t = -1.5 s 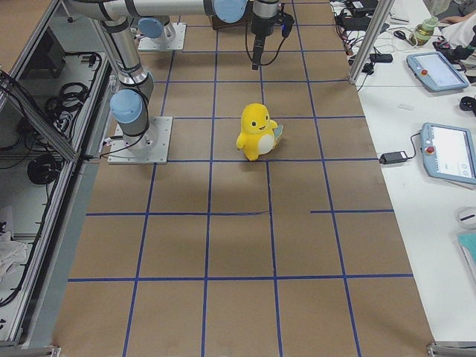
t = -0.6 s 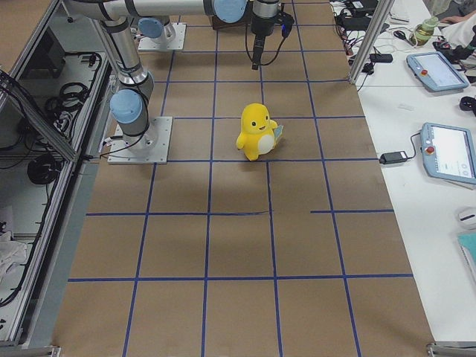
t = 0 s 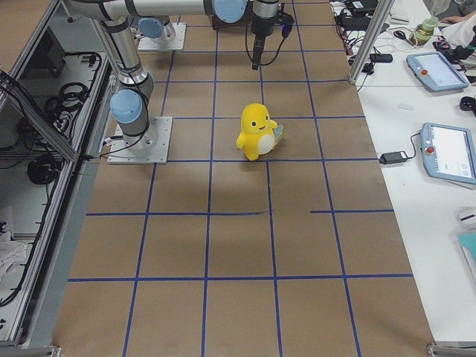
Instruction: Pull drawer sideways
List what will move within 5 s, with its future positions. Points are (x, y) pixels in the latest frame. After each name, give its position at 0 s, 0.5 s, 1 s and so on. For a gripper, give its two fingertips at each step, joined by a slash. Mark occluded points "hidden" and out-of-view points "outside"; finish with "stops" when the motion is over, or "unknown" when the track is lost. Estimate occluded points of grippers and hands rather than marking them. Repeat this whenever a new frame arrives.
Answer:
robot's left gripper: outside outside (251, 1)/(255, 12) (247, 6)/(249, 21) outside/(249, 16) outside/(251, 11) outside/(249, 7) outside/(248, 5) outside/(249, 0) stops

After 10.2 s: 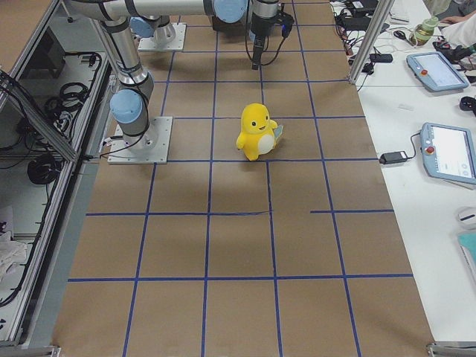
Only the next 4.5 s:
robot's left gripper: (256, 6)/(254, 10) (256, 6)/(254, 10) (256, 7)/(254, 11) (257, 6)/(255, 11) outside/(257, 11) outside/(262, 1) outside outside outside outside

